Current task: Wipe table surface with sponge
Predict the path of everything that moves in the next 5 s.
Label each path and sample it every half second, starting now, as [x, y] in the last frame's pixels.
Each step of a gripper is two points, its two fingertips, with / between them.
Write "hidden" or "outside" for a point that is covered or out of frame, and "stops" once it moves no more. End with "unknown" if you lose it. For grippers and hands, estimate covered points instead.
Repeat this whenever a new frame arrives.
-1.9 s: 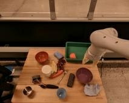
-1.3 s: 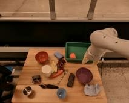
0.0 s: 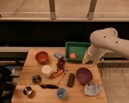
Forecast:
robot's right gripper: [83, 63]/[96, 66] [82, 60]/[94, 63] [70, 53]/[81, 53] [63, 51]/[73, 50] [63, 53]/[73, 53] [56, 54]/[65, 53] [51, 53]/[59, 49] [52, 53]/[60, 49] [55, 52]/[60, 49] [57, 51]/[61, 49] [58, 53]/[62, 51]

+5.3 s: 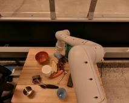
blue sponge: [59, 56] [59, 56] [59, 56] [59, 56] [59, 56] [58, 56] [56, 56] [55, 55] [54, 54] [54, 52] [55, 53]
robot's right gripper: [58, 54]/[61, 53] [56, 55]/[62, 51] [54, 56]/[62, 50] [55, 57]/[63, 52] [56, 58]/[63, 53] [58, 57]/[60, 55] [58, 55]/[59, 55] [56, 55]/[56, 55] [60, 54]/[61, 54] [57, 51]/[57, 51] [55, 53]/[55, 52]

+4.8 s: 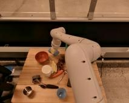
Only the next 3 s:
blue sponge: [54, 52] [57, 54] [58, 51] [53, 54] [54, 53] [55, 52] [55, 54]
robot's right gripper: [55, 51]/[56, 51] [58, 53]/[59, 53] [59, 51]/[60, 51] [55, 53]/[55, 53] [58, 54]/[58, 54] [58, 51]/[59, 50] [55, 53]/[56, 53]

